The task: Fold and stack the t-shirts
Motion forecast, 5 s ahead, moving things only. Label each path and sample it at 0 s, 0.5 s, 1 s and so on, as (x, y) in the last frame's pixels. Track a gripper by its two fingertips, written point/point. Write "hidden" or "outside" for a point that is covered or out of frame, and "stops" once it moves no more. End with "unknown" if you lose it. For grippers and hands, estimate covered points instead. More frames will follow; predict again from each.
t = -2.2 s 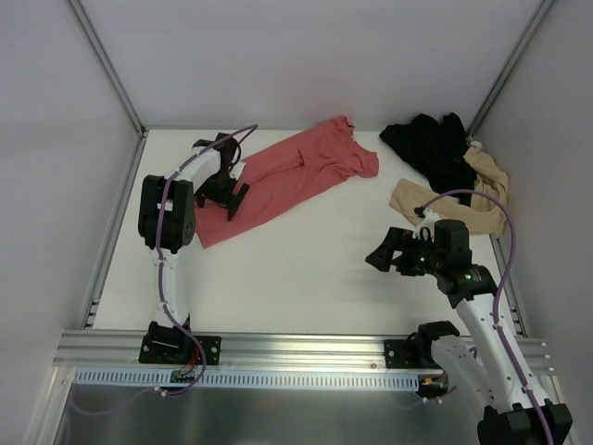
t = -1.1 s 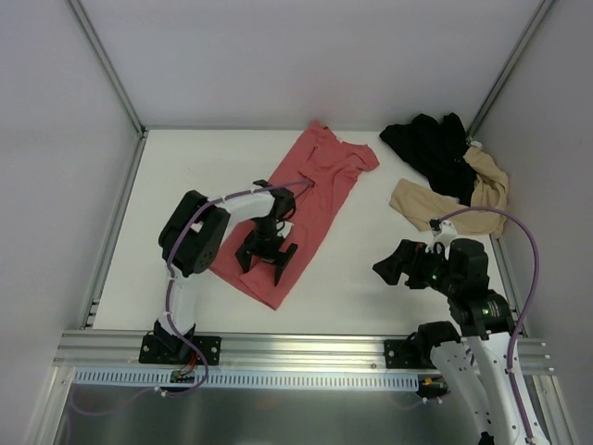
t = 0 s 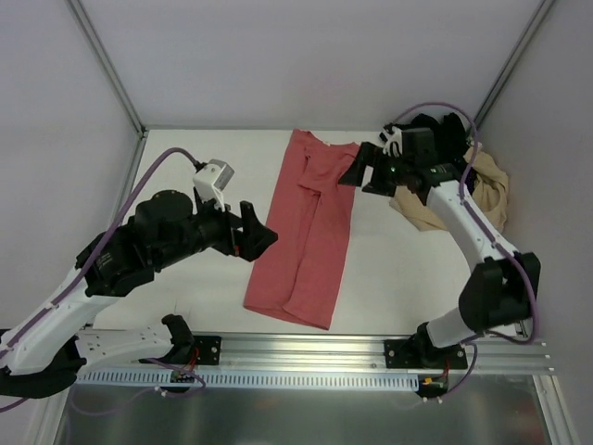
robot's left gripper: (247, 221)/(279, 235) (257, 243)/(287, 258) (266, 248)/(294, 263) (268, 249)/(295, 266) (258, 258)/(285, 274) (251, 292)/(276, 298) (238, 307)/(265, 303) (237, 309)/(266, 308) (245, 303)/(273, 302) (254, 297)/(281, 296) (255, 300)/(277, 299)
robot's right gripper: (339, 182)/(362, 189) (310, 170)/(330, 179) (314, 165)/(333, 177) (300, 158)/(316, 171) (300, 165)/(319, 175) (346, 226)/(369, 226) (351, 289)/(374, 294) (336, 299)/(359, 303) (314, 304)/(335, 305) (322, 309)/(334, 310) (320, 311)/(330, 312)

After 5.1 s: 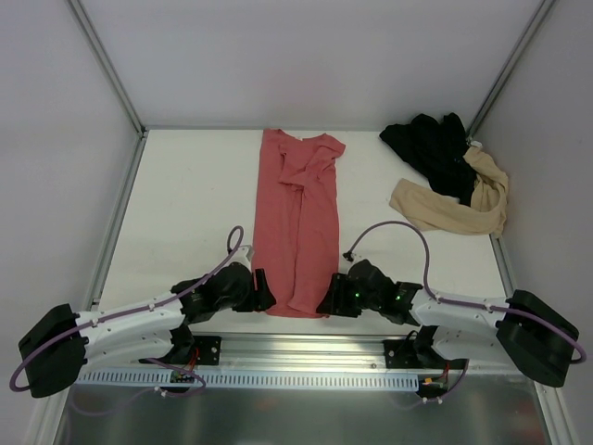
red t-shirt: (296, 225) (297, 226) (300, 235) (300, 240) (301, 232) (300, 221) (300, 215) stops
robot's left gripper: (257, 302)/(273, 301) (266, 306)/(267, 306) (265, 319)/(266, 319) (276, 319)/(277, 319) (273, 302)/(275, 302) (269, 279)/(270, 279) (273, 254)/(275, 254) (254, 227)/(284, 225) (248, 217)/(280, 214) (239, 274)/(268, 270) (247, 270)/(274, 266)
robot's right gripper: (317, 310)/(327, 312) (323, 313)/(323, 313) (331, 328)/(331, 328) (336, 328)/(336, 328) (338, 301)/(338, 301) (338, 284)/(338, 284) (333, 251)/(334, 251) (323, 223)/(337, 224) (329, 205)/(357, 203) (338, 270)/(365, 270) (331, 268)/(357, 270)

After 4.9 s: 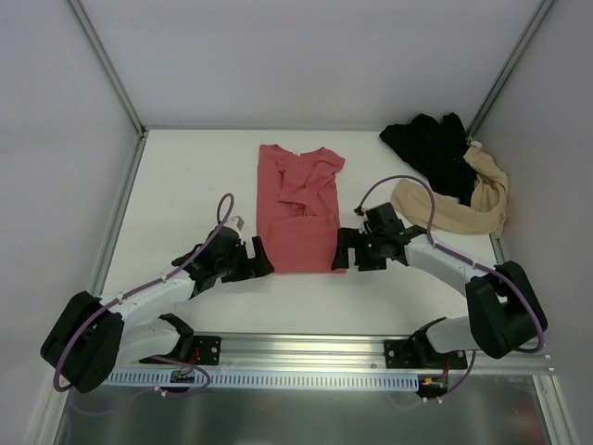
red t-shirt: (300, 210) (300, 212) (301, 216) (304, 230) (305, 250) (306, 245) (305, 224) (306, 208) (307, 195) stops
robot's left gripper: (245, 273)/(272, 268) (254, 265)/(280, 260) (270, 266)/(271, 266) (274, 280)/(275, 279) (275, 311)/(276, 311) (281, 285)/(282, 285) (272, 252)/(273, 252) (280, 209)/(281, 208) (251, 192)/(274, 178) (250, 192)/(274, 178) (278, 183)/(301, 177)
robot's right gripper: (332, 267)/(358, 268) (324, 263)/(345, 265) (328, 269)/(328, 269) (333, 288)/(333, 288) (343, 308)/(343, 308) (348, 300)/(348, 300) (339, 250)/(339, 250) (341, 207)/(341, 207) (315, 147)/(332, 159) (325, 160)/(344, 167) (339, 174)/(361, 177)

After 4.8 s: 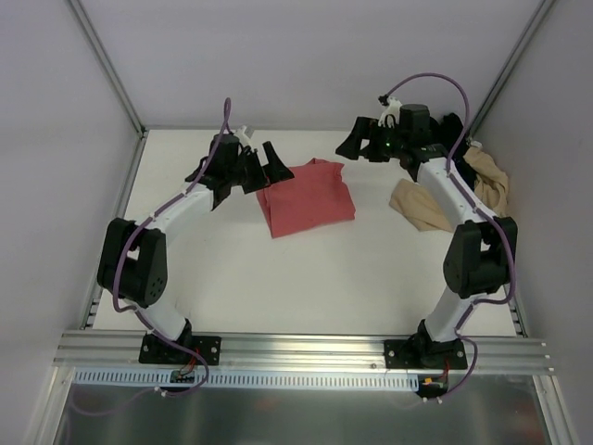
red t-shirt: (305, 197) (305, 197) (305, 197) (305, 197) (305, 197) (301, 192) (296, 188) (294, 186) stops
robot's left gripper: (270, 183)/(293, 175) (274, 162)/(300, 164) (286, 136)/(305, 158) (282, 155)/(296, 177) (289, 168)/(302, 189) (285, 172)/(296, 189) (281, 173)/(282, 175) (271, 161)/(284, 175) (263, 157)/(277, 171) (255, 153)/(269, 167) (259, 161)/(260, 161)
robot's right gripper: (337, 151)/(359, 153) (343, 225)/(365, 229) (346, 235)/(368, 239) (347, 237)/(370, 241) (347, 236)/(370, 241) (347, 238)/(370, 243) (346, 240)/(369, 244) (345, 241)/(368, 245) (343, 243)/(367, 247) (341, 245)/(365, 249) (340, 246)/(364, 250)

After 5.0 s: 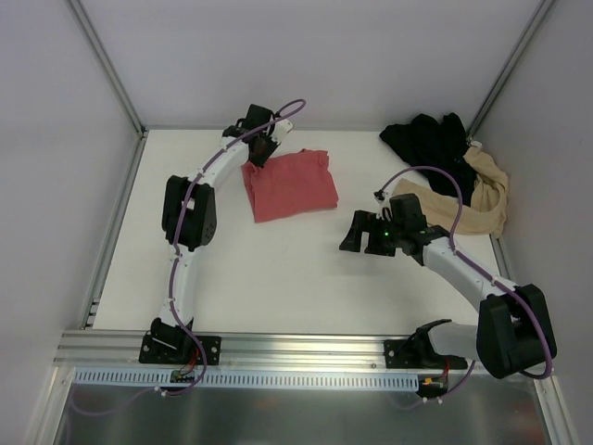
red t-shirt: (291, 185) (288, 185) (286, 184) (281, 182) (275, 181) (271, 180) stops
robot's left gripper: (260, 161)/(260, 161) (255, 160)/(256, 160) (253, 156)/(254, 156) (247, 149)/(248, 150) (219, 151)/(243, 167) (201, 137)/(233, 145) (238, 177)/(268, 176) (222, 207)/(248, 197) (231, 221)/(255, 217) (230, 232)/(254, 230) (227, 230)/(251, 229)
robot's right gripper: (340, 246)/(365, 250) (339, 248)/(363, 251) (337, 250)/(361, 253) (335, 251)/(360, 254) (335, 252)/(360, 254) (335, 251)/(359, 253) (340, 256)/(364, 257) (319, 213)/(343, 214) (277, 192)/(294, 198) (277, 193)/(296, 200) (303, 220)/(326, 227)

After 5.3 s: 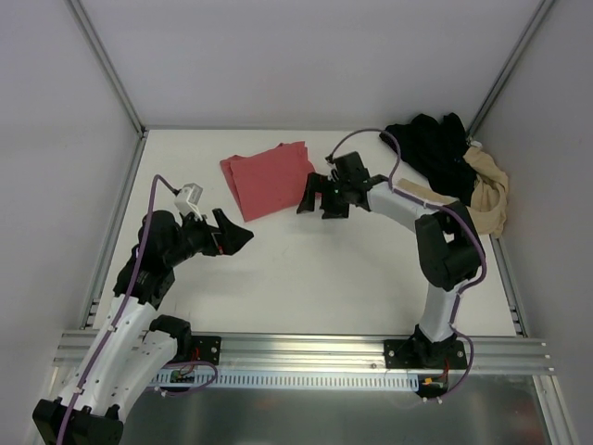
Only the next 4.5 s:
red t-shirt: (270, 180) (271, 181) (273, 181) (276, 183) (289, 192) (314, 221) (323, 230) stops
robot's left gripper: (228, 231)/(252, 232) (232, 232)/(255, 236) (233, 234)/(255, 239) (232, 234)/(254, 241) (231, 235)/(253, 242) (229, 237)/(252, 243) (230, 238)/(252, 244) (222, 246)/(247, 250) stops
robot's right gripper: (299, 211)/(323, 216) (282, 181)/(305, 177) (284, 186)/(306, 183) (292, 193)/(315, 193) (302, 211)/(325, 213) (320, 243)/(346, 246) (315, 225)/(346, 220) (277, 249)/(306, 238) (275, 257)/(304, 247) (267, 262)/(296, 253)

